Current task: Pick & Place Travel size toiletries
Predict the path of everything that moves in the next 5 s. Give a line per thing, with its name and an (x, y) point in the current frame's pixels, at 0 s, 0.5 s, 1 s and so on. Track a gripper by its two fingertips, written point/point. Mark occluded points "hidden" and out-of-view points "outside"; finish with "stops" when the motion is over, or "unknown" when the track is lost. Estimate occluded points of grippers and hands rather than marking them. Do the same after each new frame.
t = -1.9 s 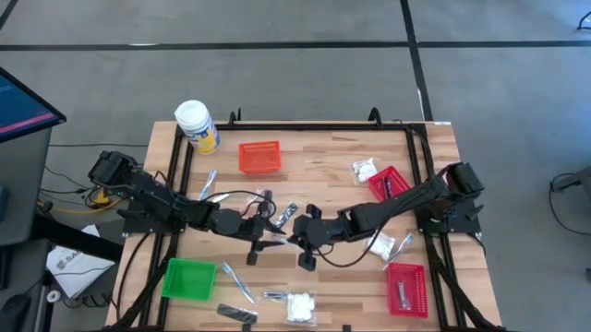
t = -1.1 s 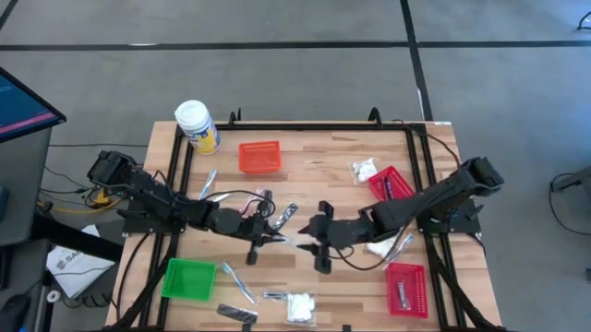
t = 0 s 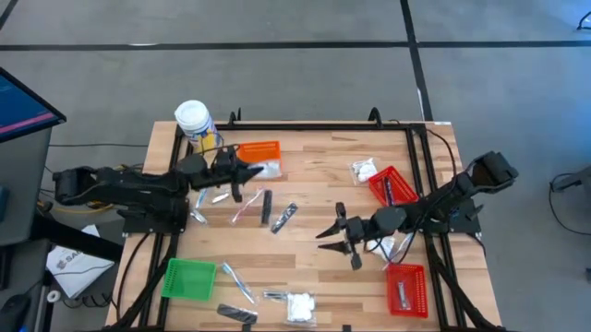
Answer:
clear bag of cotton balls: (267, 170) (268, 152) (271, 154) (268, 156) (267, 156) (272, 160) (273, 159) (270, 156) stops
robot's left gripper: (263, 166)/(263, 166) (267, 149)/(267, 149) (270, 151)/(270, 151) (267, 152)/(268, 153) (267, 154)/(267, 154) (271, 159)/(272, 159) (272, 157)/(272, 157) (269, 155)/(270, 156) (267, 147)/(267, 148) (273, 149)/(274, 151) (272, 146)/(274, 148)

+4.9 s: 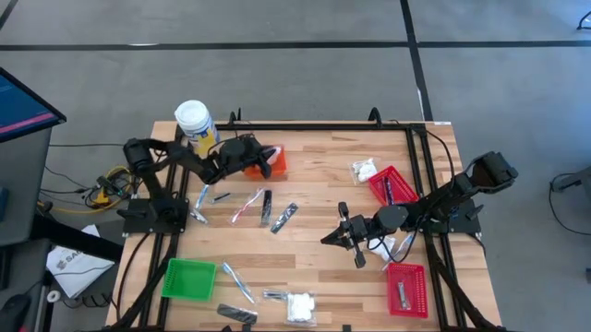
robot's left gripper: (273, 147)/(275, 149) (268, 146)/(271, 149) (268, 147)/(268, 148) (273, 147)/(273, 147) (270, 145)/(270, 145) (266, 138)/(270, 144) (268, 136)/(274, 147) (264, 146)/(269, 158) (254, 174)/(256, 185) (238, 196)/(240, 205) (243, 207)/(245, 215)

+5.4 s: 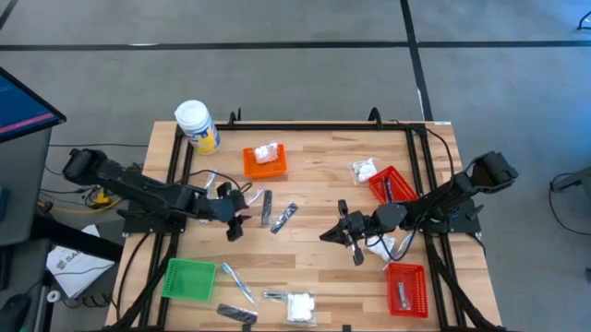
wrapped pink toothbrush: (247, 206) (247, 206) (247, 206) (254, 207) (261, 207) (268, 208) (274, 212) (280, 216) (286, 219) (293, 219) (294, 220)
robot's left gripper: (249, 207)/(251, 215) (249, 197)/(252, 204) (246, 197)/(251, 206) (247, 203)/(247, 203) (261, 201)/(261, 202) (270, 207)/(270, 208) (284, 225)/(284, 226) (285, 226)/(284, 227) (286, 226)/(286, 227) (293, 222)/(293, 223) (297, 224)/(297, 225)
robot's right gripper: (320, 238)/(320, 238) (319, 236)/(319, 236) (319, 236)/(319, 235) (319, 236)/(319, 235) (322, 242)/(322, 242) (321, 236)/(321, 235) (292, 244)/(291, 238) (289, 243)/(288, 225) (288, 240)/(287, 223) (286, 233)/(287, 217) (287, 233)/(288, 220)

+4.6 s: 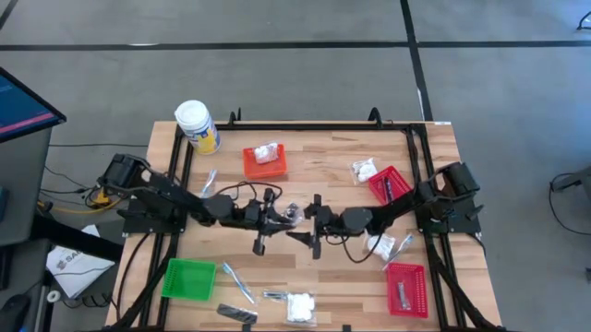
robot's left gripper: (296, 223)/(295, 224) (297, 224)/(296, 225) (297, 225)/(297, 229) (282, 211)/(281, 227) (267, 207)/(267, 225) (283, 215)/(283, 230) (296, 223)/(294, 235) (293, 222)/(292, 231) stops
robot's right gripper: (286, 233)/(287, 217) (287, 232)/(287, 222) (288, 230)/(288, 229) (296, 231)/(297, 231) (320, 230)/(320, 229) (313, 232)/(313, 232) (310, 229)/(310, 228) (306, 231)/(307, 230) stops

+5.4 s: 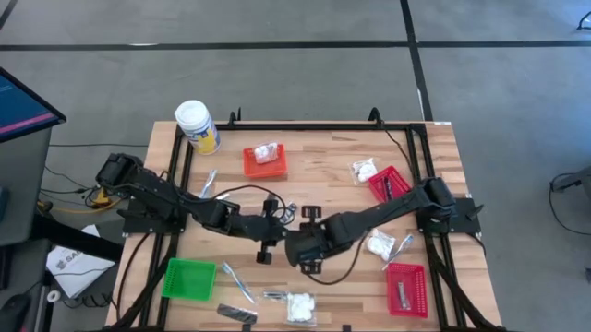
wrapped pink toothbrush: hidden (269, 228) (270, 227) (272, 227) (273, 226) (274, 225) (277, 225) (282, 227) stops
robot's left gripper: (291, 232)/(291, 235) (274, 228)/(274, 231) (272, 225)/(272, 228) (273, 225)/(272, 228) (273, 225)/(272, 228) (273, 225)/(272, 228) (272, 221)/(271, 231) (265, 210)/(264, 225) (280, 215)/(279, 231) (287, 219)/(286, 233) (286, 224)/(285, 230)
robot's right gripper: (300, 241)/(300, 234) (288, 244)/(289, 236) (281, 231)/(282, 224) (283, 235)/(285, 220) (288, 236)/(291, 217) (293, 228)/(294, 222) (297, 226)/(297, 225) (301, 231)/(301, 230) stops

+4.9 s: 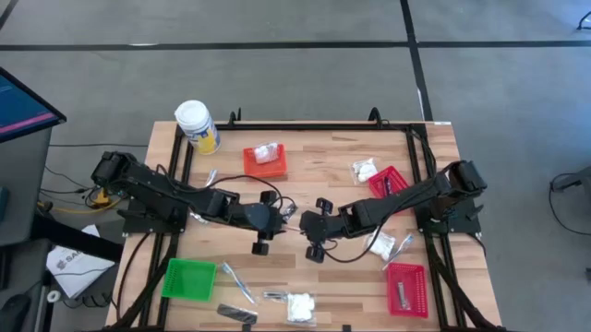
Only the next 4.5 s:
wrapped pink toothbrush: (285, 229) (285, 229) (285, 229) (286, 228) (286, 229) (283, 226) (257, 230) (226, 255) (208, 272) (208, 273)
robot's left gripper: (286, 224)/(286, 230) (286, 223)/(285, 231) (285, 218)/(283, 234) (285, 223)/(283, 234) (288, 225)/(287, 232) (284, 225)/(284, 226) (256, 226)/(256, 227) (219, 268)/(219, 269) (210, 274)/(209, 275) (206, 275)/(206, 276)
robot's right gripper: (301, 232)/(301, 231) (302, 233)/(302, 232) (302, 233)/(302, 232) (302, 234)/(302, 233) (302, 233)/(303, 232) (301, 238)/(301, 233) (305, 257)/(305, 241) stops

